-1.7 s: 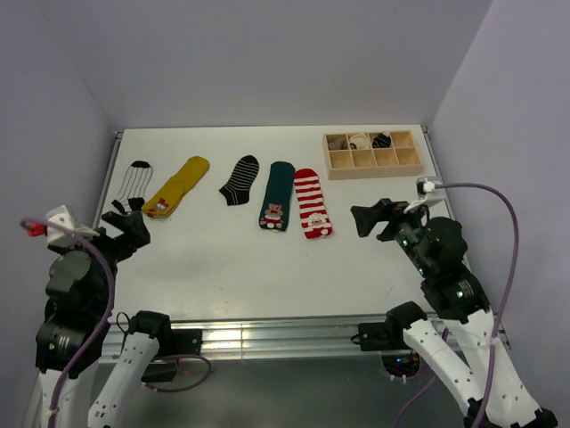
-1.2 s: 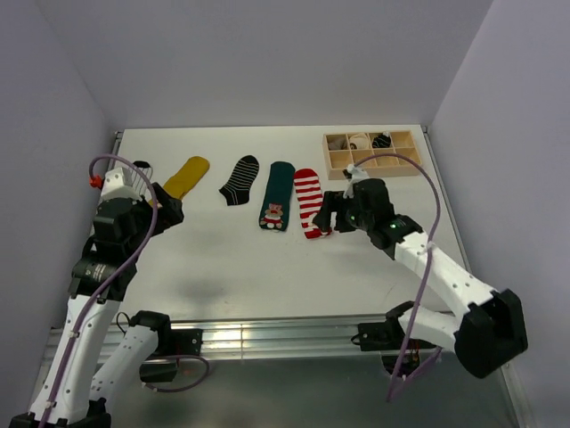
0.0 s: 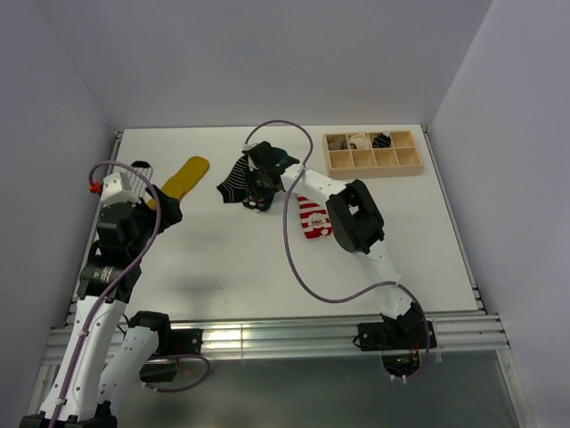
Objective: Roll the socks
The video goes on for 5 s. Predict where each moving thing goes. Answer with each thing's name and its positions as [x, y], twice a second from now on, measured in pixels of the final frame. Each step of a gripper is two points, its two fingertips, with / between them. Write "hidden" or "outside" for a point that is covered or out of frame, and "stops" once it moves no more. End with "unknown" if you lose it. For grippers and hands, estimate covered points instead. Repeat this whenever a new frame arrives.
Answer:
red and white striped sock: [312, 203] [312, 203] [305, 209] [285, 224] [281, 226] [277, 228] stops
robot's right gripper: [254, 199]/[264, 195] [290, 198]/[302, 195] [310, 231]/[319, 230] [275, 254]/[286, 252] [284, 239]/[291, 234] [272, 238]/[279, 235] [261, 250]/[272, 237] [261, 265]/[270, 251] [262, 268]/[269, 256] [264, 262]/[269, 255] [264, 260]/[264, 260]

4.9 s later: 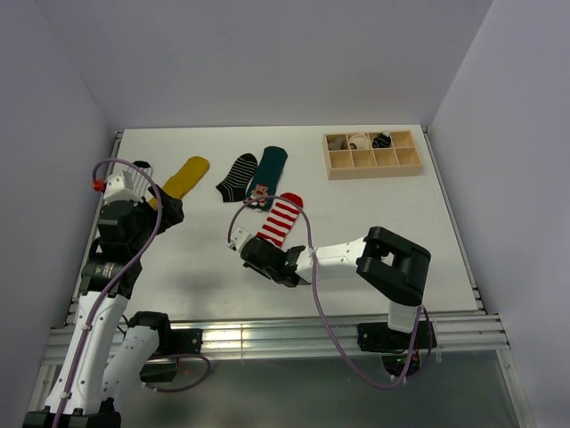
robot's left gripper: [151, 213]/[179, 201] [161, 215]/[188, 203] [209, 238]/[230, 227] [226, 251]/[237, 245] [234, 260]/[241, 256] [241, 253]/[249, 249] [245, 249]/[253, 245] [251, 246]/[256, 243] [252, 244]/[257, 241] [253, 244]/[257, 241] [238, 257]/[252, 247]

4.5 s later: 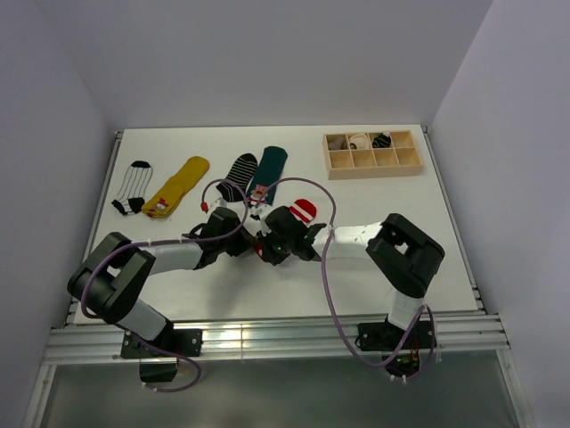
red and white striped sock: [284, 231] [280, 232] [279, 232] [282, 233] [283, 233] [284, 233] [285, 233] [285, 234] [275, 231] [268, 233] [268, 235]
robot's left gripper: [253, 244]/[257, 241] [238, 256]/[252, 246] [246, 254]/[256, 246] [257, 247]/[258, 246] [256, 248]/[256, 248] [253, 250]/[253, 250] [253, 250]/[253, 250] [253, 250]/[253, 250] [245, 255]/[248, 253] [236, 262]/[246, 252] [232, 262]/[243, 252]
robot's right gripper: [265, 257]/[265, 257] [267, 256]/[267, 256] [265, 258]/[265, 258] [267, 260]/[267, 260] [262, 249]/[270, 244] [262, 262]/[270, 254] [262, 267]/[269, 259] [264, 264]/[267, 260] [267, 258]/[267, 258] [268, 263]/[268, 263] [266, 262]/[266, 262]

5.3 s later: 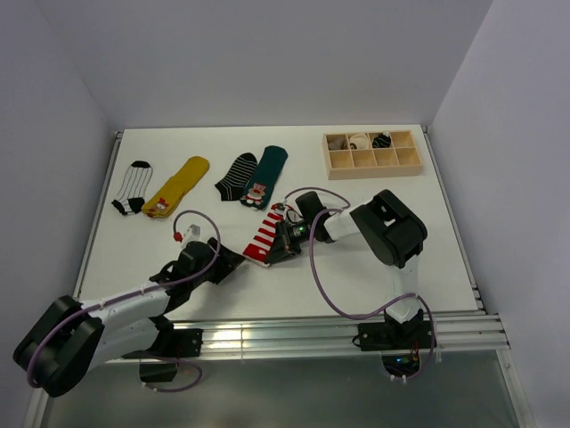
red and white striped sock: [267, 235] [268, 235] [269, 235] [271, 235] [273, 235] [278, 235] [281, 238] [281, 238] [280, 239] [281, 239] [291, 238]
robot's left gripper: [234, 265]/[243, 257] [243, 261]/[250, 252] [243, 261]/[250, 252] [247, 258]/[253, 250] [253, 253]/[254, 250] [255, 249]/[257, 248] [253, 254]/[254, 252] [253, 255]/[255, 254] [252, 255]/[255, 253] [238, 256]/[251, 242] [245, 257]/[257, 244]
robot's right gripper: [265, 261]/[265, 261] [264, 260]/[264, 260] [265, 261]/[265, 261] [264, 262]/[264, 262] [263, 263]/[264, 263] [263, 255]/[271, 252] [258, 259]/[266, 251] [255, 266]/[261, 258] [259, 257]/[259, 257] [266, 256]/[266, 256] [279, 257]/[279, 257]

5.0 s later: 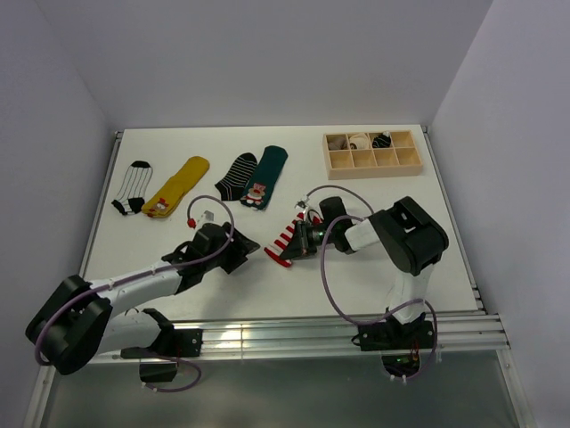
red and white striped sock: [291, 238] [293, 242] [295, 243] [291, 244] [288, 246] [279, 244] [271, 241] [270, 241] [274, 244] [277, 244] [280, 245]
robot's left gripper: [247, 257]/[258, 245] [259, 258]/[270, 249] [273, 253]/[275, 252] [268, 252]/[269, 252] [261, 256]/[261, 256] [257, 257]/[257, 257] [246, 262]/[255, 254] [237, 261]/[250, 248] [245, 262]/[255, 252] [257, 256]/[260, 253] [259, 254]/[262, 252]
robot's right gripper: [280, 258]/[280, 258] [281, 260]/[281, 260] [283, 260]/[283, 260] [277, 248]/[284, 243] [269, 269]/[278, 261] [268, 267]/[268, 267] [270, 262]/[270, 262] [272, 263]/[272, 263] [272, 264]/[272, 264] [273, 263]/[273, 263] [274, 249]/[281, 246]

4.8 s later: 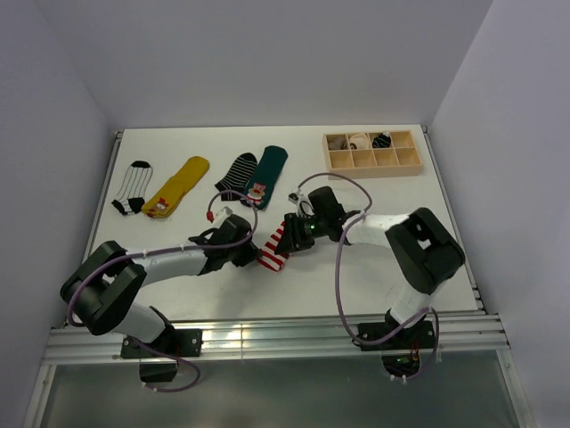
robot's left gripper: [258, 255]/[261, 252] [259, 254]/[261, 253] [258, 255]/[260, 254] [247, 255]/[260, 247] [240, 250]/[256, 237] [249, 259]/[264, 248] [260, 254]/[269, 246] [262, 251]/[266, 248] [259, 253]/[263, 251] [258, 254]/[263, 251] [248, 257]/[264, 247]
robot's right gripper: [275, 252]/[281, 252] [270, 262]/[278, 255] [268, 268]/[274, 262] [266, 261]/[266, 261] [273, 258]/[273, 258] [276, 258]/[276, 258] [278, 258]/[278, 258] [279, 252]/[286, 251] [270, 260]/[280, 252] [270, 266]/[275, 261] [271, 261]/[271, 261]

